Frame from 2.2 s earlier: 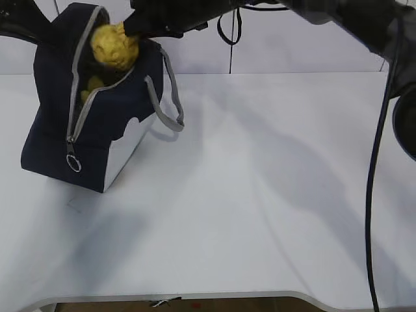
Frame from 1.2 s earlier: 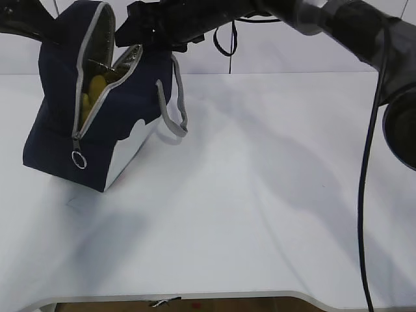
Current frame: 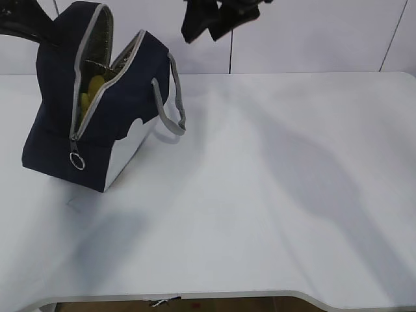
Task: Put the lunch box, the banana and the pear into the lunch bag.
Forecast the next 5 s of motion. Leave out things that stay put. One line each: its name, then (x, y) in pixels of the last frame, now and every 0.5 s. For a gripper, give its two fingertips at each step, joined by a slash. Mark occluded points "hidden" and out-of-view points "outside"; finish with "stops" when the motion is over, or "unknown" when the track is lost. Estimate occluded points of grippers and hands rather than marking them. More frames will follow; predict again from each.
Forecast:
navy lunch bag: (95, 99) (95, 99) (94, 100) (92, 101) (96, 101) (139, 98) (221, 94) (206, 109) (214, 119) (226, 125) (231, 125)
yellow pear: hidden hidden hidden hidden (123, 94) (150, 86) hidden hidden hidden hidden hidden
yellow banana: (92, 97) (92, 97) (92, 97) (92, 96) (98, 97) (138, 101) (212, 92) (205, 105) hidden hidden hidden
robot's left gripper: (62, 42)/(63, 42) (62, 42)/(63, 42) (61, 43)/(62, 43) (58, 46)/(59, 45) (60, 46)/(61, 46) (113, 38)/(114, 37) (183, 61)/(184, 61) (181, 69)/(181, 69) (178, 70)/(187, 65) (178, 55)/(199, 36) (117, 20)/(139, 11)
robot's right gripper: (186, 38)/(210, 36) (162, 45)/(187, 48) (148, 56)/(171, 63) (137, 70)/(158, 79) (146, 78)/(147, 79) (188, 57)/(189, 57) (251, 19)/(252, 18) (236, 45)/(237, 45) (226, 52)/(238, 48) (230, 13)/(254, 7) outside

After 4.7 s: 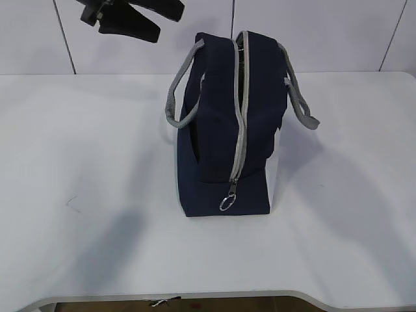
robot's left gripper: (166, 39)/(186, 19) outside outside outside outside stops
robot's right gripper: outside outside (336, 69)/(357, 59) (321, 89)/(341, 76) (298, 138)/(317, 122) (288, 167)/(305, 149) (258, 212)/(272, 195) (236, 230)/(249, 213) (235, 228)/(249, 215) (225, 217)/(247, 199) (215, 221)/(235, 201)

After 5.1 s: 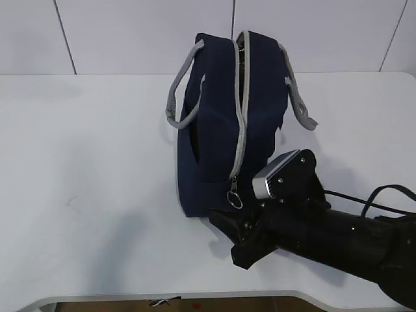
navy lunch bag: (231, 125) (231, 125) (231, 125) (231, 125) (231, 125) (231, 125) (231, 125) (231, 125) (231, 124) (230, 122) (230, 116)
robot's left gripper: outside outside outside outside outside outside outside outside outside outside (46, 70)/(66, 68)
robot's right gripper: (212, 217)/(233, 198) (212, 217)/(232, 198) (215, 217)/(232, 202) (216, 218)/(233, 203) (218, 216)/(231, 205) (221, 216)/(232, 206) (226, 211)/(230, 209) (226, 212)/(226, 211) (235, 193)/(236, 192) (254, 156)/(255, 155) (245, 75)/(246, 75)

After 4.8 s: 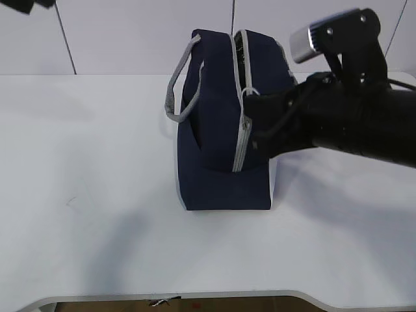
navy lunch bag: (229, 120) (230, 110) (229, 109) (229, 109) (228, 107) (200, 119) (186, 125) (181, 127) (178, 128) (180, 128) (182, 130)
robot's left gripper: (34, 5)/outside (70, 139)/(87, 144) (123, 148)/(147, 159) (190, 140)/(216, 153) (206, 131)/(211, 134) (151, 133)/(152, 134) (126, 148)/(126, 148) (121, 154)/(121, 155) (119, 149)/(119, 150) (119, 152)/(120, 152) (128, 156)/(129, 157)
robot's right gripper: (246, 110)/(247, 110) (247, 51)/(248, 51) (243, 44)/(244, 44) (241, 42)/(242, 43) (239, 32)/(240, 32) (235, 38)/(236, 38) (225, 19)/(226, 18) (222, 18)/(223, 18) (224, 26)/(225, 25) (246, 12)/(247, 12) (232, 29)/(233, 29)

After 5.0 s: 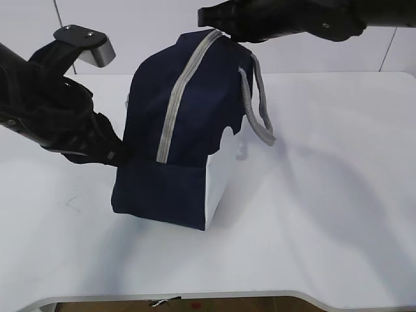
navy lunch bag: (183, 130) (183, 144) (182, 144) (181, 144) (175, 146) (161, 143) (158, 137) (155, 139) (153, 141) stops
robot's left gripper: (129, 156)/(131, 158) (109, 95)/(133, 104) (132, 57)/(154, 51) (158, 81)/(178, 74) (165, 91)/(166, 91) (136, 86)/(137, 87) (130, 75)/(131, 75) (127, 77)/(127, 77) (124, 77)/(125, 77) stops
robot's right gripper: (230, 30)/(231, 30) (224, 35)/(225, 35) (222, 35)/(223, 35) (221, 34)/(222, 34) (220, 34)/(221, 34) (221, 30)/(222, 30) (242, 39)/(243, 39) (242, 69)/(243, 69) (242, 62)/(243, 62) (237, 84)/(238, 84) (242, 73)/(246, 73)

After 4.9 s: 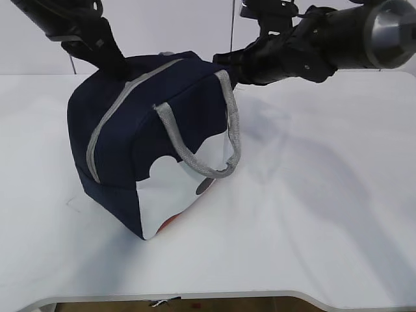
navy lunch bag: (151, 142) (151, 139) (175, 126) (189, 118) stops
robot's left gripper: (123, 75)/(123, 76) (121, 76)/(122, 77) (117, 73)/(128, 78) (125, 85)/(134, 89) (90, 73)/(103, 77) (48, 38)/(65, 40) outside outside stops
robot's right gripper: (242, 74)/(244, 74) (242, 56)/(264, 54) outside (261, 13)/(286, 2) (297, 6)/outside (348, 48)/(378, 27) (367, 28)/(402, 12) outside stops

